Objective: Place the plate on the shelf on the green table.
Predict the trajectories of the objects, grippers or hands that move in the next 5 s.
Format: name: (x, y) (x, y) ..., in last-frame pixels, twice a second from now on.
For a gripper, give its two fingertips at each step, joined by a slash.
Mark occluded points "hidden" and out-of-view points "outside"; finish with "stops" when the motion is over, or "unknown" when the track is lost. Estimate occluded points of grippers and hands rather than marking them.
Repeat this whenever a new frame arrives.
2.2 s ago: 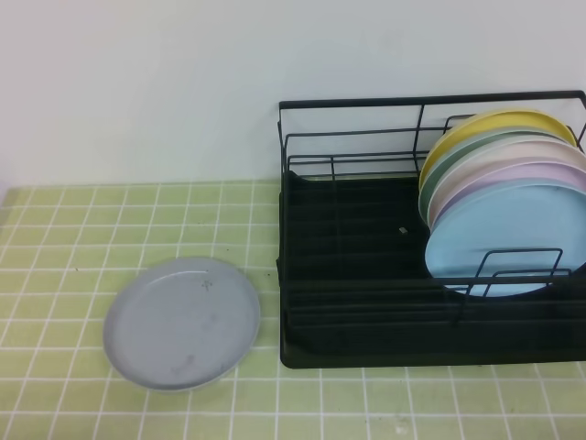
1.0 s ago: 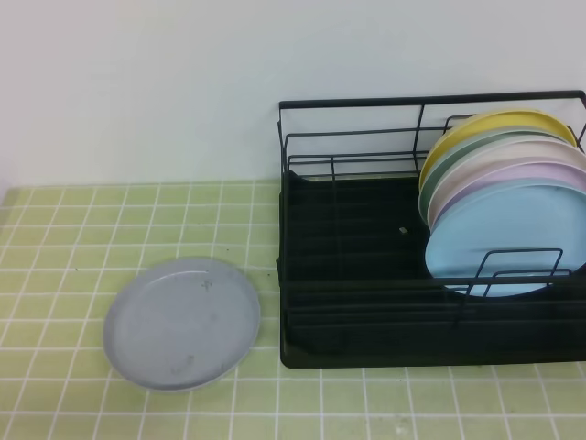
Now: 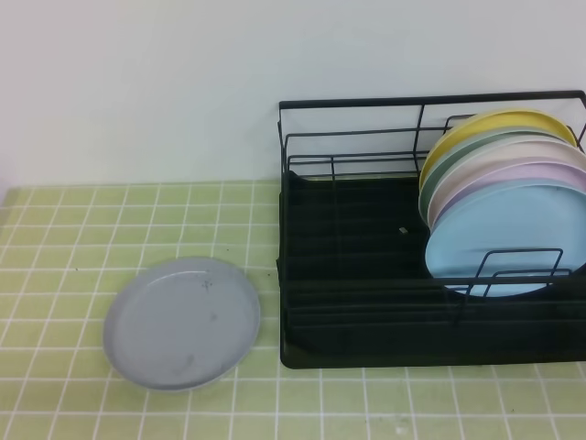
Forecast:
grey plate: (181, 324) (181, 324) (181, 324) (181, 324) (181, 324) (181, 324) (181, 324) (181, 324) (189, 324) (199, 235) (209, 141)
left gripper: outside outside outside outside outside (110, 247)/(112, 278) (136, 269)/(135, 306) (143, 276)/(136, 314) (149, 287)/(137, 314) (134, 198)/(128, 222) (118, 102)/(118, 124)

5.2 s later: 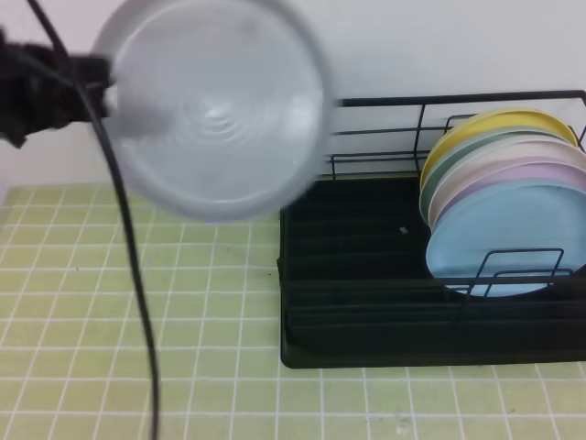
grey plate: (213, 103) (397, 84) (428, 50) (452, 77) (484, 120) (556, 26) (553, 142) (555, 181) (542, 179) (538, 198) (530, 200)
left gripper: (112, 64)/(114, 84) (273, 18)/(277, 48) (284, 2)/(295, 17) (329, 19)/(313, 12) (391, 43)/(341, 13) (352, 10)/(304, 3) outside outside outside outside outside
right gripper: outside outside outside outside (577, 128)/(581, 126) outside outside outside (567, 137)/(570, 126) (559, 159)/(561, 146) (550, 157)/(552, 143)

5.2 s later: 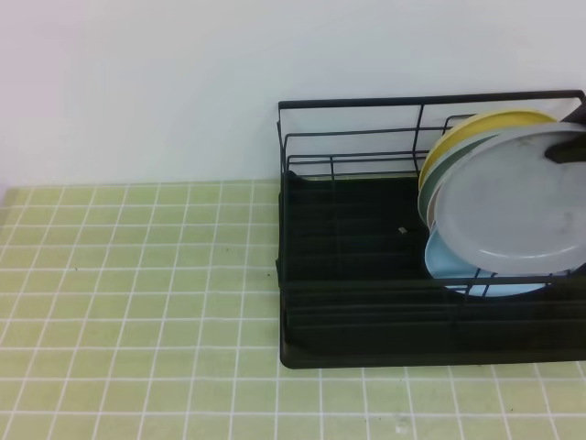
grey plate: (526, 199) (550, 216) (543, 216) (530, 212) (518, 209) (518, 181) (522, 170) (536, 172) (541, 190) (536, 219) (523, 243)
right gripper: (546, 153)/(548, 138) (560, 177)/(561, 162) (552, 179)/(553, 161) (540, 172)/(543, 155) (530, 165)/(534, 148) (535, 143)/(537, 124) (540, 131)/(544, 111) (558, 133)/(561, 116) (560, 153)/(563, 136) (547, 183)/(550, 164) (540, 200)/(540, 175)

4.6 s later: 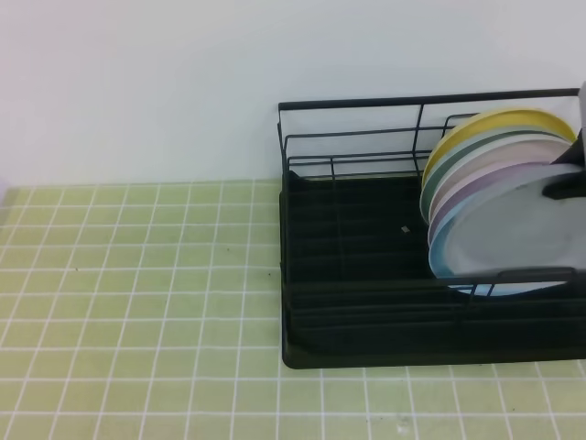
grey plate: (533, 227) (521, 247) (517, 258) stops
right gripper: (542, 192)/(545, 172) (539, 203)/(538, 175) (545, 208)/(545, 168) outside outside outside outside outside outside outside outside

